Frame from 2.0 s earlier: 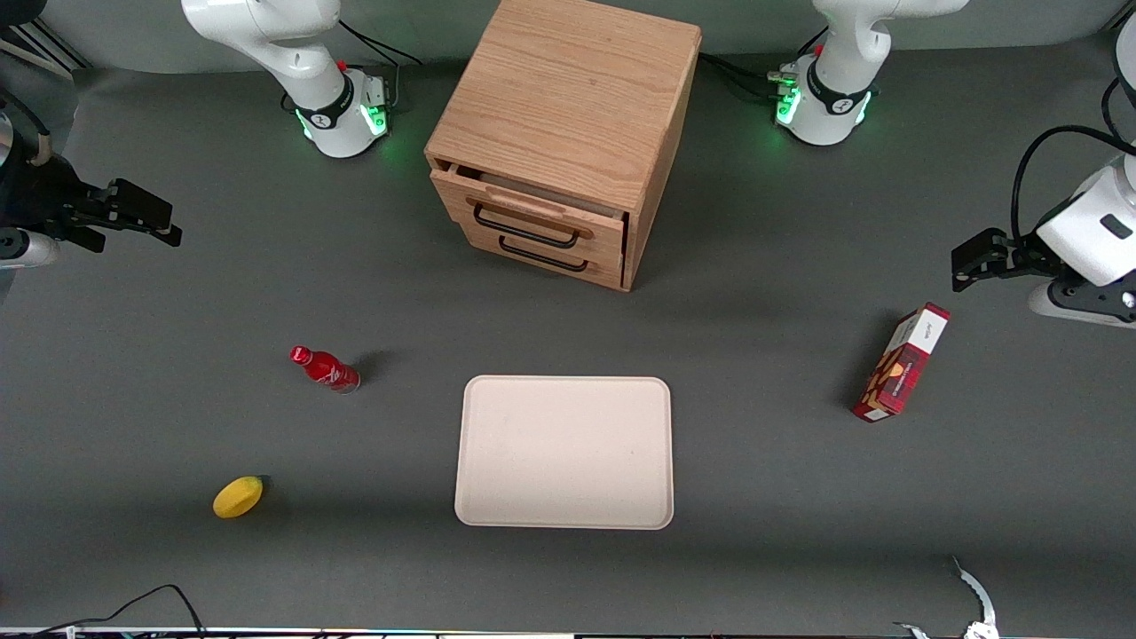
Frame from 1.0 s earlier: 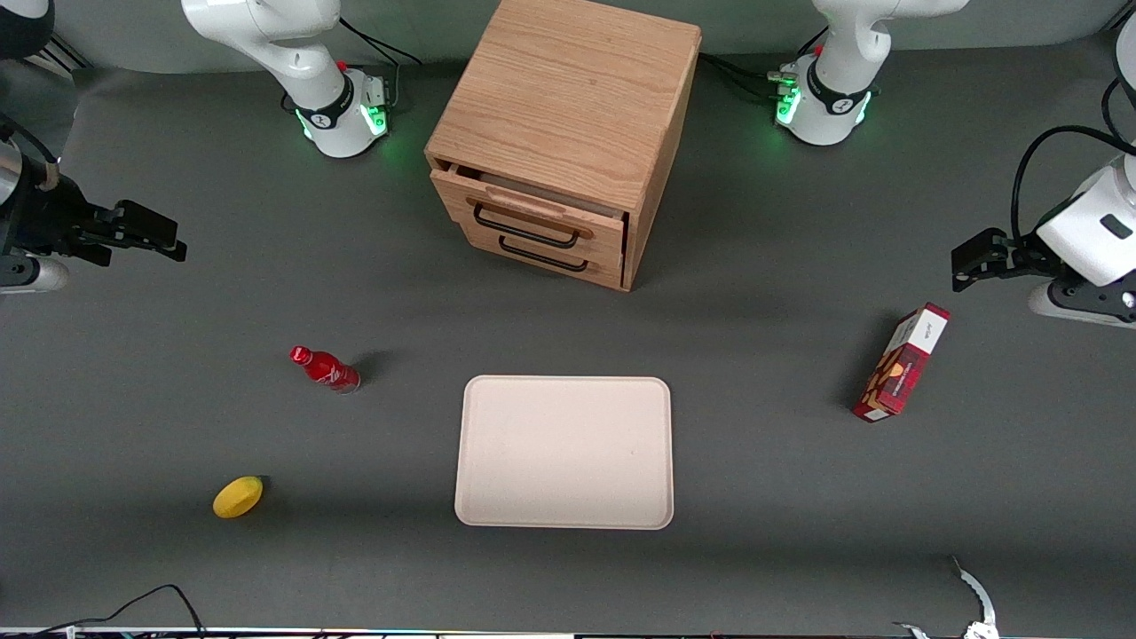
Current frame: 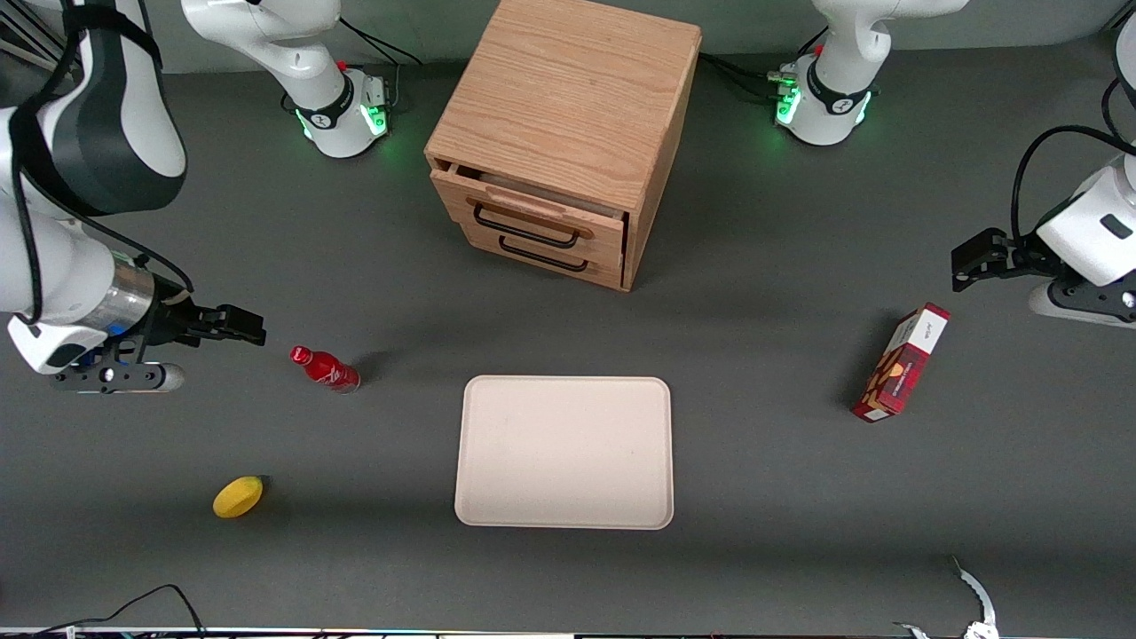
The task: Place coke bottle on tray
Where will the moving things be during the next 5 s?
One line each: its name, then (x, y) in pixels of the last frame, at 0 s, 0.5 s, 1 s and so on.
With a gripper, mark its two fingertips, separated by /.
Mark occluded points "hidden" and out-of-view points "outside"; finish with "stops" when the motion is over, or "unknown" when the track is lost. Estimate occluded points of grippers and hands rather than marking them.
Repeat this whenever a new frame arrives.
red coke bottle: (327, 369) (327, 369) (327, 369) (327, 369) (327, 369) (326, 369) (325, 369) (323, 371) (293, 361) (238, 334) (241, 342)
gripper: (203, 341)/(263, 340) (229, 350)/(284, 349) (252, 356)/(303, 356) (266, 353)/(315, 352) (275, 352)/(322, 351) (284, 353)/(320, 352) (296, 354)/(312, 354) (295, 355)/(311, 354) (259, 342)/(277, 342) (196, 313)/(217, 312) (198, 320)/(219, 319)

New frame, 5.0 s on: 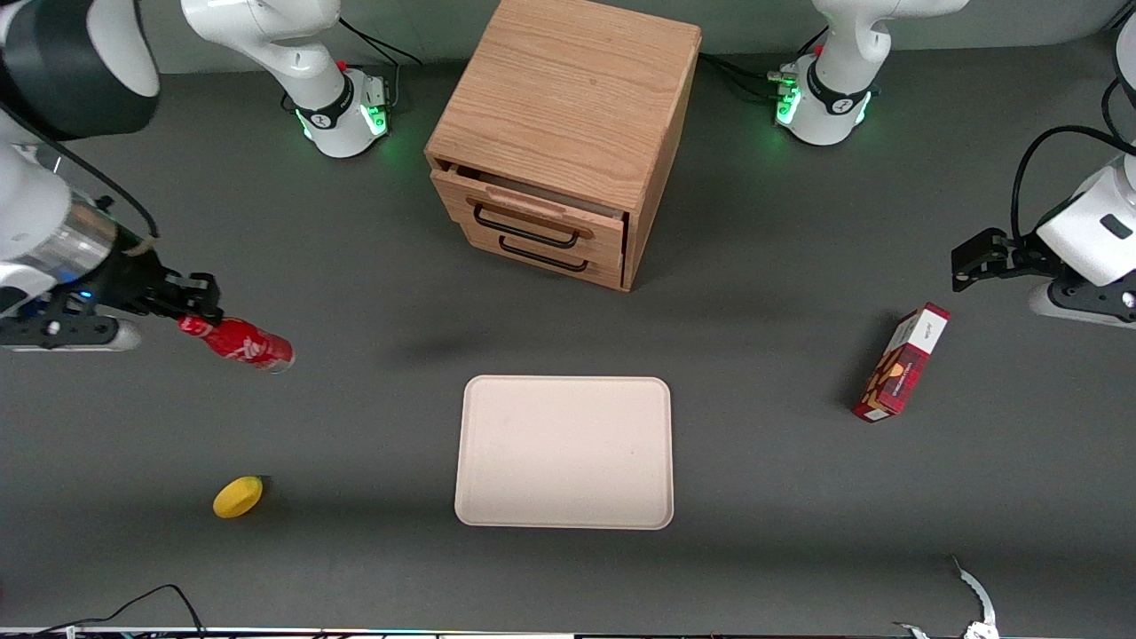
red coke bottle: (241, 343) (363, 355) (418, 381) (443, 431) (455, 465) (464, 483) (472, 489) (478, 493) stops
gripper: (199, 320)/(221, 320) (330, 333)/(351, 334) (397, 352)/(417, 354) (418, 415)/(437, 417) (432, 447)/(451, 449) (440, 464)/(458, 468) (456, 466)/(474, 470) (451, 467)/(479, 472) (436, 464)/(489, 475) (387, 456)/(444, 470) (323, 428)/(383, 439)

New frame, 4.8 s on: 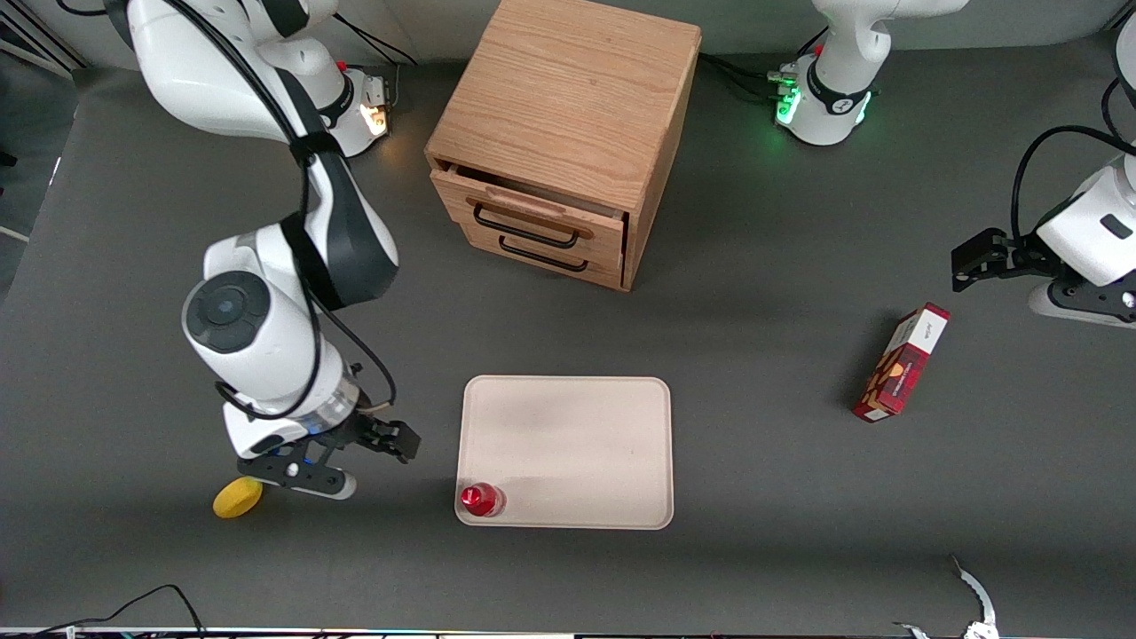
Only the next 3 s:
gripper: (349, 444)/(408, 457) (268, 383)/(330, 389) (170, 314)/(237, 315) (120, 274)/(191, 274) (62, 260)/(132, 261) (49, 258)/(121, 259) (59, 256)/(132, 255)

